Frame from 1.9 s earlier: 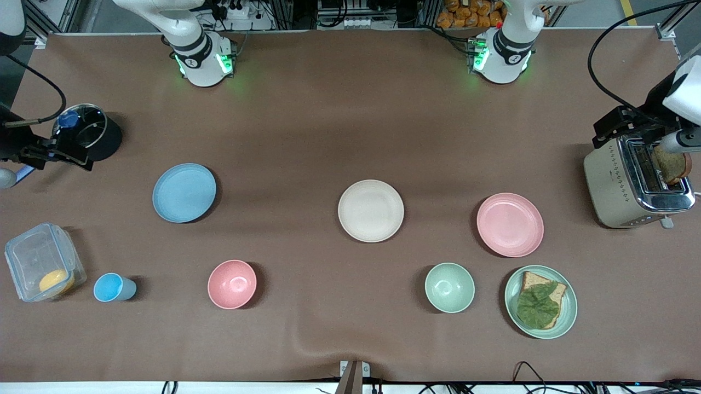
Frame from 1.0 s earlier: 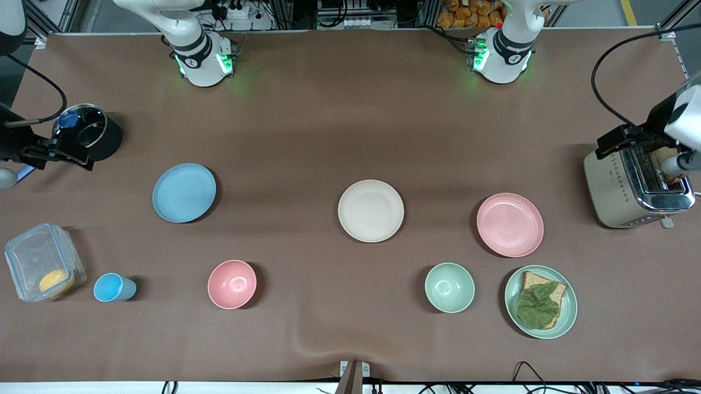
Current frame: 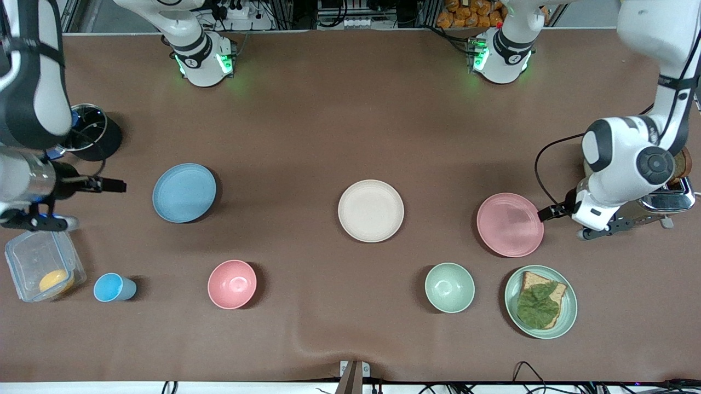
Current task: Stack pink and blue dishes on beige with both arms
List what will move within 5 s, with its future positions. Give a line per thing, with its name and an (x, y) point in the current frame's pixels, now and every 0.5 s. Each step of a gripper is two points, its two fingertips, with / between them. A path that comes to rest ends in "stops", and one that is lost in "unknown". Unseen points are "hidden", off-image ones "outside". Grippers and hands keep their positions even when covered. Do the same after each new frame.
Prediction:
pink plate: (510, 224) (510, 224) (510, 224) (506, 230) (470, 227) (407, 208) (376, 199) (373, 203) (371, 207) stops
blue plate: (184, 193) (184, 193) (184, 193) (184, 193) (184, 193) (186, 195) (184, 198) (184, 199) (183, 200) (205, 200) (245, 200)
robot's left gripper: (542, 219)/(569, 211) (530, 221)/(555, 214) (533, 220)/(545, 217) (536, 222)/(538, 221) (502, 219)/(503, 218) (435, 198)/(436, 198) (406, 191)/(407, 190) (401, 194)/(402, 194) (398, 199)/(400, 198) (390, 209)/(411, 203) (461, 215)/(491, 204)
robot's right gripper: (87, 185)/(124, 188) (101, 204)/(132, 202) (125, 204)/(153, 198) (139, 207)/(164, 199) (150, 205)/(165, 200) (157, 202)/(159, 202) (152, 205)/(153, 205) (150, 206)/(151, 206) (151, 206)/(152, 206) (155, 206)/(156, 206) (198, 204)/(199, 204)

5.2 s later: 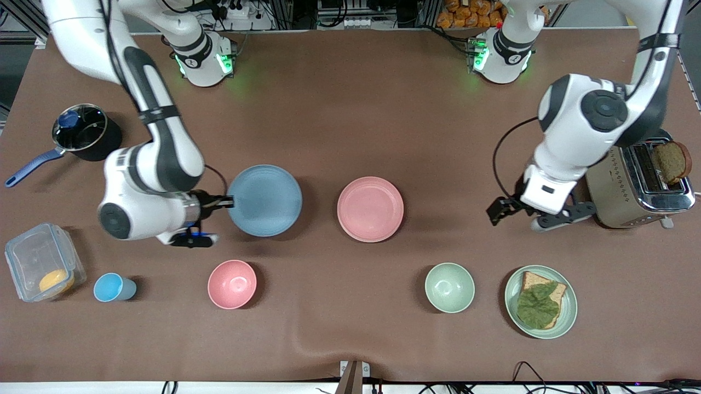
blue plate: (264, 200) (324, 200) (354, 206) (364, 208) stops
robot's left gripper: (494, 222)/(526, 213) (538, 207)/(577, 200) (563, 174)/(608, 169) (568, 155)/(613, 149) (580, 147)/(626, 140) (582, 143)/(627, 136) (588, 144)/(633, 137) (593, 144)/(637, 137) (598, 143)/(643, 137) (605, 143)/(650, 137) (606, 140)/(651, 134)
robot's right gripper: (232, 198)/(233, 198) (291, 196)/(292, 196) (325, 202)/(326, 202) (336, 201)/(337, 201) (337, 202)/(345, 202) (313, 209)/(339, 211) (219, 214)/(247, 215) (136, 215)/(167, 215) (72, 186)/(108, 186) (54, 151)/(95, 152) (49, 154)/(91, 154)

